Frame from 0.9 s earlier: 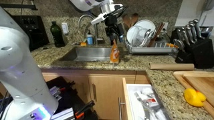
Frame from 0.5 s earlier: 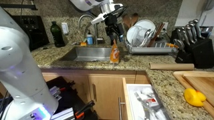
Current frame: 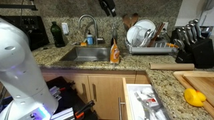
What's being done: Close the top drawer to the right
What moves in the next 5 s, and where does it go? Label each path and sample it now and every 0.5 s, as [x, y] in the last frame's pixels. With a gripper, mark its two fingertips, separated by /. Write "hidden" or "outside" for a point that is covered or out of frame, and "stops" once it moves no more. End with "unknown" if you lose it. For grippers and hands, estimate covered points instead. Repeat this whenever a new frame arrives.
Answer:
wooden cutlery drawer: [142, 103] [142, 103] [142, 103] [142, 103] [143, 103] [143, 103] [147, 103] [149, 103] [154, 104] [157, 105] [158, 105]
gripper: [115, 15]/[109, 15] [105, 28]/[106, 26] [101, 65]/[104, 56] [101, 81]/[106, 71] [99, 103]/[106, 94] [107, 110]/[115, 100] outside/[128, 111] outside/[134, 111] outside outside/[163, 118] outside/[160, 114]

